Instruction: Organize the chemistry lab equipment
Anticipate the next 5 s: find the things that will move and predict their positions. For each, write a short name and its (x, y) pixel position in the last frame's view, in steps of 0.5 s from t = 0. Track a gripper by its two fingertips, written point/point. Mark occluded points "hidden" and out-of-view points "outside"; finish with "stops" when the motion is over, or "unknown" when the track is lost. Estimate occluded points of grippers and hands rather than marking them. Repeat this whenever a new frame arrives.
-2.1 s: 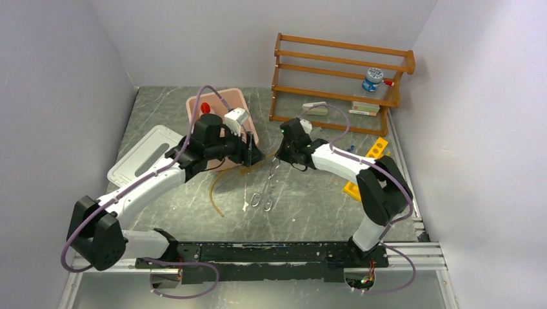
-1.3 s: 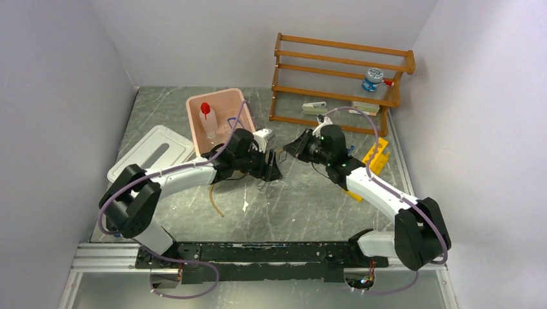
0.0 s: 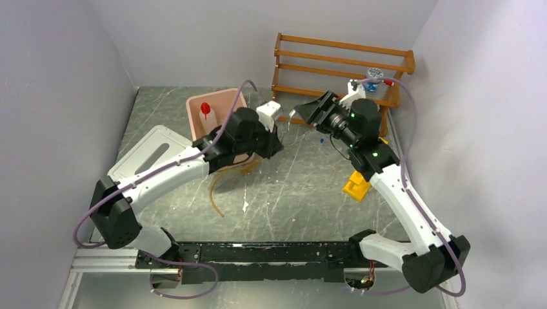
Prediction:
metal crucible tongs: (279, 141) (234, 131) (231, 136) (229, 138) (229, 138) (227, 135) stops
robot's left gripper: (281, 145)/(282, 145) (229, 116)/(231, 116) (231, 121)/(233, 121) (231, 133)/(232, 133) (229, 137)/(236, 135) (229, 117)/(239, 114) (224, 122)/(235, 123) (219, 126)/(230, 128) (219, 128)/(231, 129) (213, 129)/(226, 130) (191, 131)/(205, 128)
robot's right gripper: (297, 107)/(308, 113) (301, 99)/(313, 106) (294, 104)/(306, 111) (289, 105)/(302, 111) (287, 106)/(300, 112) (281, 120)/(293, 126) (263, 152)/(272, 157) (253, 164)/(260, 169) (269, 166)/(271, 167) (260, 166)/(269, 170) (244, 171)/(252, 175)

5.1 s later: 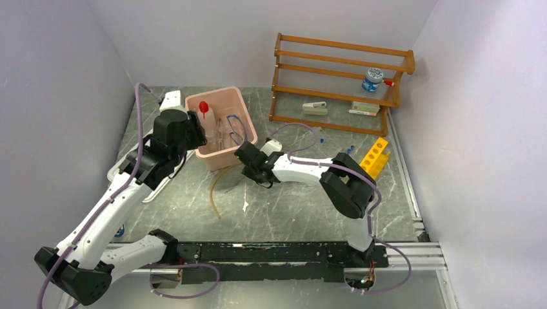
tan test tube brush: hidden hidden hidden hidden hidden hidden hidden (272, 97) (252, 98) (232, 99) (224, 123)
robot's left gripper: (190, 132)/(203, 129) (190, 132)/(204, 129) (190, 132)/(204, 129) (190, 132)/(204, 129) (190, 132)/(204, 129) (191, 132)/(205, 129) (219, 130)/(239, 130) (260, 131)/(267, 132) (269, 130)/(270, 130) (247, 121)/(247, 121) (229, 135)/(229, 135)
robot's right gripper: (247, 171)/(254, 175) (257, 173)/(259, 174) (253, 171)/(263, 176) (249, 170)/(261, 174) (263, 175)/(265, 176) (265, 173)/(265, 173) (278, 132)/(278, 132) (270, 111)/(270, 111) (262, 114)/(262, 114) (263, 108)/(272, 108) (267, 107)/(276, 109)

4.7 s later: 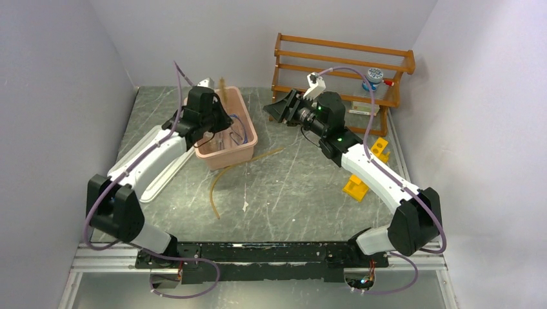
tan test tube brush: (224, 99) (224, 133) stops
amber rubber tubing: (230, 172) (230, 172) (230, 172) (230, 172) (230, 172) (230, 172) (232, 171) (245, 171) (258, 170) (270, 169) (275, 161)
robot's left gripper: (233, 121)/(233, 121) (229, 141)/(229, 141) (225, 139)/(235, 135) (218, 111)/(232, 107) (210, 114)/(224, 111) (209, 115)/(223, 113) (209, 115)/(223, 113) (216, 117)/(232, 115) (244, 132)/(257, 136) (267, 146)/(276, 154) (281, 155)/(285, 161)
robot's right gripper: (265, 107)/(274, 108) (267, 109)/(277, 111) (270, 116)/(281, 118) (270, 132)/(281, 135) (274, 147)/(283, 149) (275, 147)/(282, 149) (280, 148)/(280, 148) (289, 139)/(289, 139) (290, 129)/(290, 129) (283, 120)/(283, 120) (283, 111)/(283, 111)

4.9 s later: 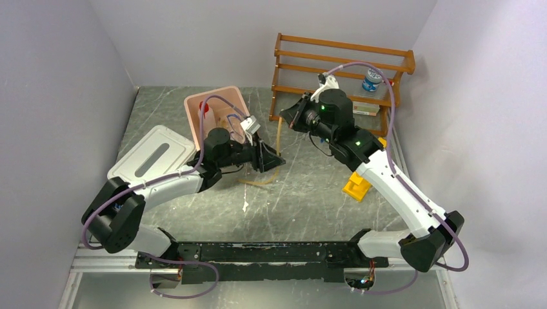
amber rubber tubing: (275, 162) (277, 154) (279, 154) (279, 156) (272, 151) (254, 136) (235, 121) (225, 106) (224, 118) (223, 127) (224, 129)
robot's left gripper: (281, 155)/(285, 161) (281, 153)/(284, 159) (282, 143)/(287, 150) (290, 145)/(290, 145) (278, 139)/(278, 139) (241, 83)/(241, 83) (229, 79)/(229, 79) (231, 110)/(231, 110) (230, 135)/(230, 135) (226, 130)/(234, 130) (221, 110)/(233, 111)
robot's right gripper: (282, 113)/(282, 113) (285, 108)/(285, 108) (286, 105)/(286, 105) (290, 104)/(290, 104) (290, 106)/(306, 111) (293, 94)/(310, 100) (288, 92)/(305, 99) (283, 94)/(299, 100) (285, 92)/(300, 99) (287, 94)/(302, 101) (292, 95)/(308, 102)

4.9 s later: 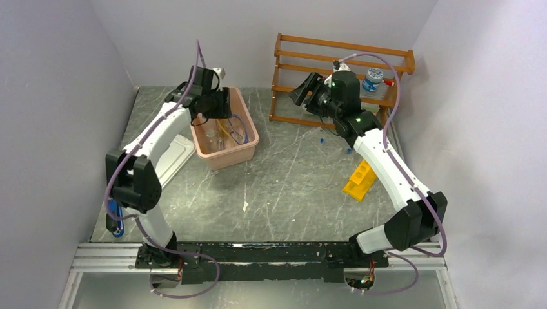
clear glass test tube: (333, 172) (333, 172) (333, 172) (333, 172) (333, 171) (331, 157) (330, 142) (327, 132) (321, 146) (319, 141) (318, 140)
robot's left gripper: (220, 115)/(231, 115) (229, 102)/(243, 109) (228, 109)/(244, 118) (240, 107)/(253, 115) (259, 112)/(271, 121) (293, 143)/(305, 149) (316, 159)/(324, 161) (323, 157)/(323, 157) (316, 159)/(317, 160) (308, 158)/(309, 160) (307, 158)/(309, 160)
robot's right gripper: (290, 94)/(304, 101) (321, 119)/(338, 126) (331, 163)/(340, 167) (332, 167)/(339, 171) (335, 164)/(338, 166) (334, 142)/(336, 144) (324, 139)/(326, 141) (321, 138)/(324, 141) (328, 119)/(336, 125) (331, 122)/(336, 125) (324, 127)/(329, 130)

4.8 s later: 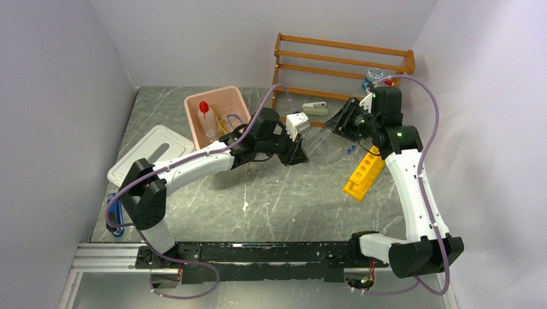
clear glass test tube: (318, 140) hidden hidden hidden hidden hidden hidden hidden hidden hidden (382, 138)
robot's left gripper: (307, 158)/(309, 160) (302, 150)/(312, 163) (285, 136)/(301, 152) (282, 150)/(297, 164) (281, 151)/(296, 166) (279, 154)/(294, 168) (279, 154)/(294, 168) (279, 154)/(294, 169) (273, 154)/(290, 167) (277, 150)/(292, 161) (281, 150)/(295, 160)
robot's right gripper: (325, 124)/(333, 129) (329, 126)/(332, 128) (382, 119)/(387, 121) (400, 119)/(403, 122) (399, 118)/(402, 121) (393, 126)/(396, 129) (387, 128)/(391, 130) (383, 124)/(397, 134) (391, 116)/(399, 121) (354, 145)/(358, 147) (347, 158)/(351, 160)

